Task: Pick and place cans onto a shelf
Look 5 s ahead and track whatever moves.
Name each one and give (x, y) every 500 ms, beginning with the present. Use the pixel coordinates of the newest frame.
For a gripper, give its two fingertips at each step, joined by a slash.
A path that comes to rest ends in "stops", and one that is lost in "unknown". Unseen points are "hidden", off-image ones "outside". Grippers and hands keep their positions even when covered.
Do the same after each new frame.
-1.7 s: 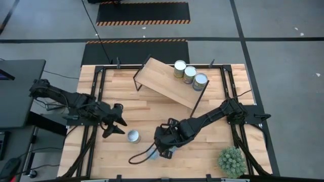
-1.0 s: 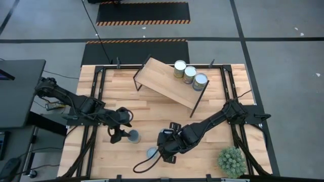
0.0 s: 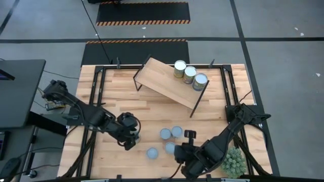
tin can with yellow-green label: (134, 136) (134, 136) (134, 136) (134, 136) (134, 137) (134, 137) (134, 137) (134, 138) (134, 139) (136, 132) (137, 128)
robot's left gripper: (137, 130)/(139, 137) (133, 127)/(139, 136) (131, 127)/(137, 137) (129, 124)/(137, 132) (126, 124)/(130, 130) (128, 128)/(131, 132) (129, 130)/(131, 133) (130, 131)/(132, 134) (131, 132)/(131, 132) (134, 126)/(134, 126) (136, 122)/(136, 122)
robot's right gripper: (178, 149)/(178, 149) (184, 144)/(184, 144) (188, 139)/(188, 139) (184, 138)/(184, 138) (183, 139)/(183, 139) (182, 139)/(183, 139) stops

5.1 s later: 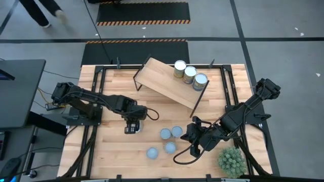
tin can with yellow-green label: (137, 127) (138, 121) stops
robot's left gripper: (136, 121)/(136, 121) (137, 117)/(137, 117) (137, 114)/(137, 114) (139, 110)/(137, 114) (137, 108)/(135, 115) (135, 108)/(135, 117) (132, 112)/(130, 125) (133, 112)/(131, 125) (135, 112)/(134, 125) (137, 111)/(136, 124) (136, 112)/(134, 125)
robot's right gripper: (181, 138)/(181, 138) (180, 137)/(180, 137) (178, 134)/(178, 134) (178, 134)/(178, 133) (177, 134)/(177, 133) stops

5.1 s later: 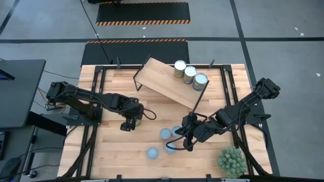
tin can with yellow-green label: (136, 120) (136, 120) (136, 120) (136, 121) (136, 121) (137, 120) (140, 114) (147, 100) (155, 82) (157, 72) (160, 70)
robot's left gripper: (138, 111)/(134, 124) (137, 112)/(133, 125) (137, 113)/(133, 126) (138, 114)/(135, 127) (138, 115)/(136, 126) (139, 115)/(138, 125) (141, 108)/(139, 118) (148, 92)/(146, 103) (156, 71)/(156, 82) (158, 65)/(157, 76) (161, 63)/(160, 73)
robot's right gripper: (175, 132)/(175, 132) (175, 132)/(175, 132) (175, 132)/(175, 132) (175, 132)/(175, 132) (175, 132)/(175, 132) (175, 132)/(175, 131) (175, 130)/(175, 130) (181, 123)/(181, 123) (181, 121)/(181, 121) stops

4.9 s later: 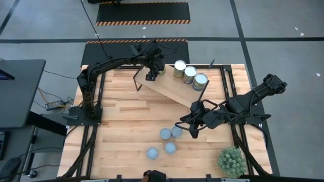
robot's left gripper: (161, 63)/(159, 73) (162, 63)/(160, 74) (161, 63)/(160, 73) (161, 62)/(160, 75) (162, 62)/(160, 75) (164, 64)/(162, 77) (164, 64)/(162, 77) (164, 62)/(162, 76) (161, 58)/(161, 73) (150, 62)/(152, 75) (146, 66)/(149, 78)

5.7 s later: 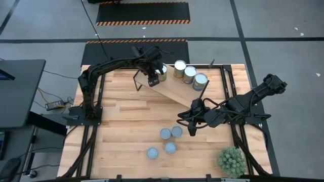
tin can with yellow-green label: (161, 73) (165, 72) (166, 71) (166, 70) (167, 69) (167, 68) stops
robot's left gripper: (154, 74)/(156, 79) (159, 71)/(161, 76) (158, 78)/(160, 84) (169, 79)/(169, 86) (168, 75)/(168, 81) (168, 73)/(169, 79) (170, 69)/(170, 76) (162, 74)/(162, 80) (155, 62)/(156, 68) (160, 53)/(161, 59) (161, 54)/(163, 60)

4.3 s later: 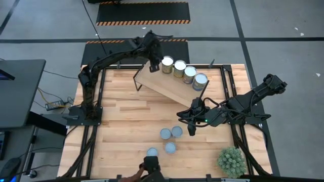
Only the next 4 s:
robot's left gripper: (159, 56)/(160, 62) (160, 54)/(162, 60) (161, 53)/(163, 59) (155, 60)/(156, 67) (147, 87)/(146, 94) (146, 109)/(144, 116) (151, 117)/(149, 125) (150, 137)/(149, 146) (154, 148)/(151, 159)
robot's right gripper: (177, 114)/(177, 114) (177, 113)/(177, 113) (176, 113)/(176, 113) (182, 112)/(182, 111) (189, 118)/(189, 118) (201, 132)/(201, 131) (200, 138)/(200, 135) (201, 137)/(202, 133) (206, 132)/(207, 129)

